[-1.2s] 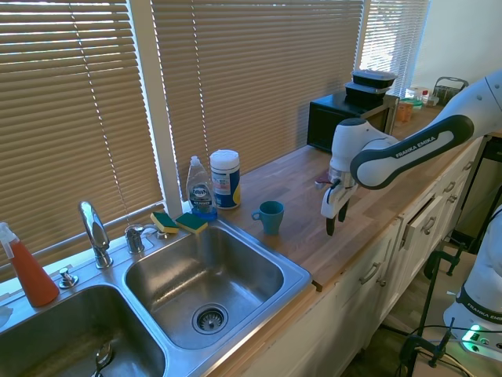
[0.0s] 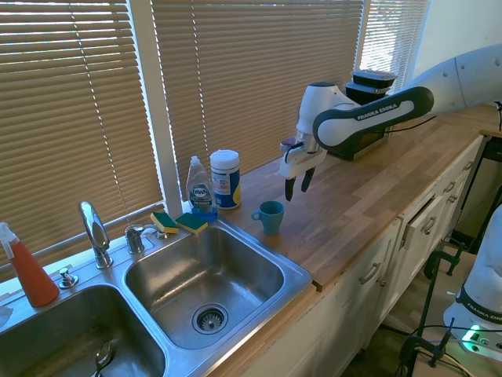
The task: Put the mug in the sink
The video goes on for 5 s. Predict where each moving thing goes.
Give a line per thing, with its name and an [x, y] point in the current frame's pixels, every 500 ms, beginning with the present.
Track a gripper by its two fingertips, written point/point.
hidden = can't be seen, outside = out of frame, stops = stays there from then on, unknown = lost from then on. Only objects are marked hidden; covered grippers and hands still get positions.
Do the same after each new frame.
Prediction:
teal mug: [270, 217] [270, 217] [270, 217] [270, 217] [270, 217] [268, 215] [263, 215] [225, 237] [191, 260] [185, 273] [187, 283]
gripper: [306, 190]/[291, 199] [291, 194]/[275, 201] [285, 204]/[269, 211] [284, 208]/[269, 215] [281, 214]/[273, 217] [277, 217]/[275, 218] [274, 216]/[274, 216] [240, 227]/[240, 227] [206, 250]/[205, 250] [192, 270]/[192, 270] [198, 281]/[198, 281]

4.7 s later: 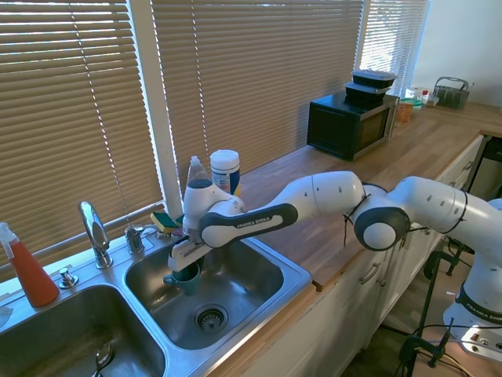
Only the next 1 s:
teal mug: [186, 279] [188, 287] [189, 295]
gripper: [195, 277]/[195, 277] [201, 288]/[200, 288] [200, 287]/[198, 287]

